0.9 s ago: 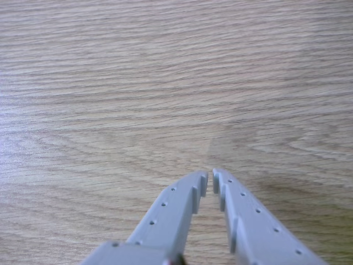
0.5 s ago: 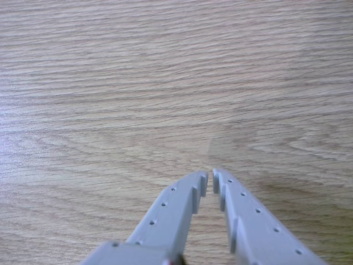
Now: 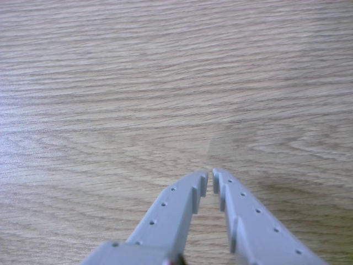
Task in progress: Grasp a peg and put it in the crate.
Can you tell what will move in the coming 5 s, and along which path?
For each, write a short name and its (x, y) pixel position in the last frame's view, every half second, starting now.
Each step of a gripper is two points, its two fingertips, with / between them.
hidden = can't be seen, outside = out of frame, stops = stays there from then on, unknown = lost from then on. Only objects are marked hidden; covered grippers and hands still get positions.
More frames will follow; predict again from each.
blue clothes peg: hidden hidden hidden hidden hidden hidden (202, 124) (207, 127) (174, 166) (192, 169) (203, 171)
gripper: (206, 173)/(215, 171) (206, 173)/(215, 171) (206, 173)/(215, 171) (206, 173)/(215, 171) (206, 173)/(215, 171) (206, 173)/(215, 171) (205, 174)/(215, 171) (152, 172)/(215, 171) (142, 169)/(215, 171) (171, 171)/(216, 171) (189, 172)/(216, 171)

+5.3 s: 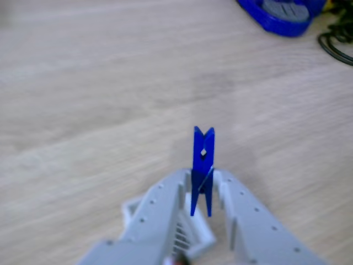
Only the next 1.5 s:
blue clothes peg: (203, 171) (202, 171) (199, 184) (184, 239)

